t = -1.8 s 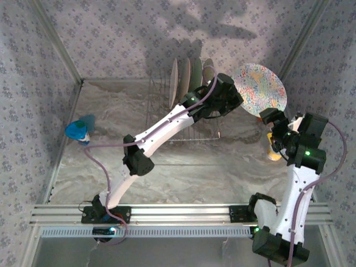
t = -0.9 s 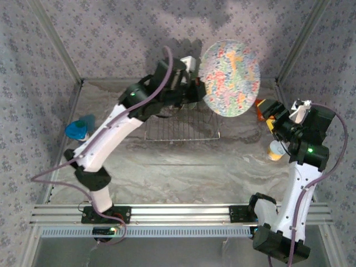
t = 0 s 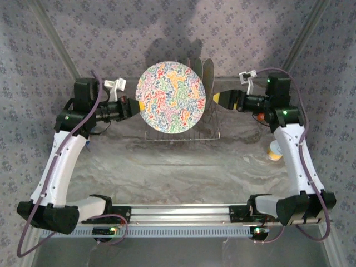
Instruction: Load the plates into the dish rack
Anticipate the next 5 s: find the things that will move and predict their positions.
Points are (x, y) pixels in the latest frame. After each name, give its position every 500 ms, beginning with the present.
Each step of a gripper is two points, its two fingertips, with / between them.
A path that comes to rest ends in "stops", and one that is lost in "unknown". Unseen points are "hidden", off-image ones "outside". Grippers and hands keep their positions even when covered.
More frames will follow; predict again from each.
multicolored squiggle-patterned plate: (170, 97) (176, 102) (177, 101) (177, 102) (180, 98) (175, 87) (168, 77) (165, 76) (164, 78) (163, 80) (162, 83)
robot's left gripper: (143, 107)/(144, 107) (147, 109)/(147, 109) (148, 109)/(148, 109) (148, 109)/(148, 109) (137, 105)/(143, 101) (104, 102)/(120, 93) (91, 114)/(110, 105) stops
robot's right gripper: (214, 98)/(222, 100) (205, 99)/(211, 99) (197, 101)/(200, 101) (198, 102)/(199, 102) (199, 99)/(199, 99) (195, 89)/(196, 89) (174, 80)/(175, 80) (168, 81)/(169, 82) (166, 82)/(167, 83) (166, 84)/(167, 85) (165, 85)/(166, 86)

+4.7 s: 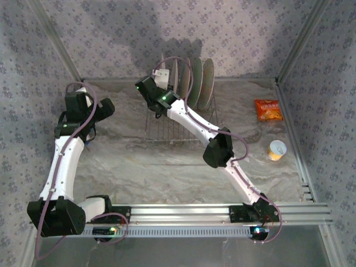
multicolored squiggle-patterned plate: (162, 82) (162, 84) (161, 85) (161, 87) (161, 93) (162, 97) (164, 98) (166, 99) (166, 99) (166, 99) (166, 96)
robot's right gripper: (165, 86)/(166, 86) (165, 87)/(166, 87) (164, 85)/(166, 85) (159, 87)/(162, 88) (156, 88)/(160, 88) (158, 76)/(162, 76) (164, 75)/(168, 76) (157, 74)/(178, 74) (169, 105)/(184, 103) (166, 106)/(173, 105) (172, 101)/(172, 101)

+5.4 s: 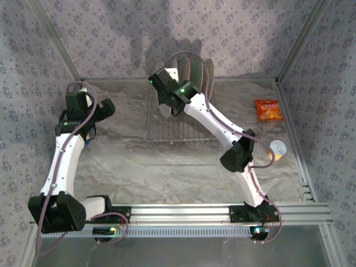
multicolored squiggle-patterned plate: (163, 89) (157, 76) (160, 76) (163, 78) (164, 79) (162, 83) stops
robot's left gripper: (90, 115)/(109, 105) (90, 115)/(109, 105) (91, 115)/(109, 106) (91, 115)/(109, 106) (91, 116)/(110, 106) (92, 116)/(110, 106) (92, 116)/(110, 106) (91, 116)/(109, 106) (90, 116)/(109, 107) (99, 122)/(119, 121) (98, 134)/(118, 134)
robot's right gripper: (170, 94)/(170, 94) (163, 84)/(164, 84) (165, 84)/(165, 84) (167, 85)/(167, 85) (165, 87)/(165, 87) (161, 89)/(164, 90) (159, 90)/(163, 91) (157, 69)/(172, 72) (216, 82)/(240, 89) (246, 110)/(266, 121) (238, 116)/(258, 124)

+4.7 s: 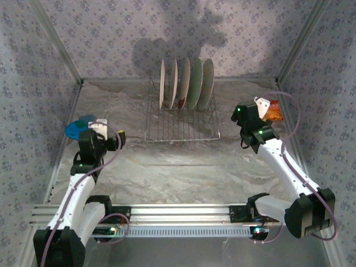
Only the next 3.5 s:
robot's left gripper: (100, 131)/(120, 132) (99, 138)/(119, 137) (99, 131)/(119, 131) (96, 131)/(115, 130) (94, 131)/(113, 128) (104, 130)/(122, 129) stops
robot's right gripper: (242, 111)/(262, 121) (238, 120)/(258, 127) (236, 119)/(256, 123) (233, 116)/(252, 117) (234, 117)/(253, 118) (239, 115)/(257, 118) (248, 112)/(268, 115) (237, 130)/(256, 131)

